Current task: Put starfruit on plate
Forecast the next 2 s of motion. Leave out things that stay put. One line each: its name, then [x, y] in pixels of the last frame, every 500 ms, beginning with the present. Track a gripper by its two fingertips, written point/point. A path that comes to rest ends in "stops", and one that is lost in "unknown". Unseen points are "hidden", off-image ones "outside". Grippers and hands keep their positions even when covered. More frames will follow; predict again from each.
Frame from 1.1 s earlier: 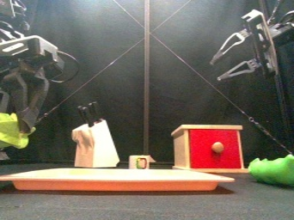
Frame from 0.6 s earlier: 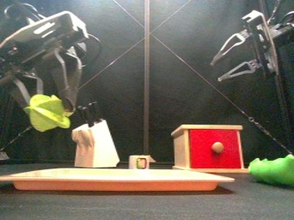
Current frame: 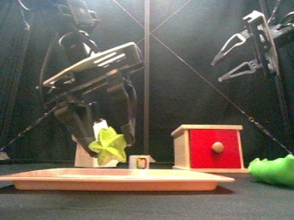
green starfruit: [109, 146] [115, 153] [120, 158] stops
left gripper: [94, 156]/[130, 146] [100, 163]/[136, 151] [100, 167]/[143, 153] [92, 161]/[137, 147] [87, 150]/[129, 135]

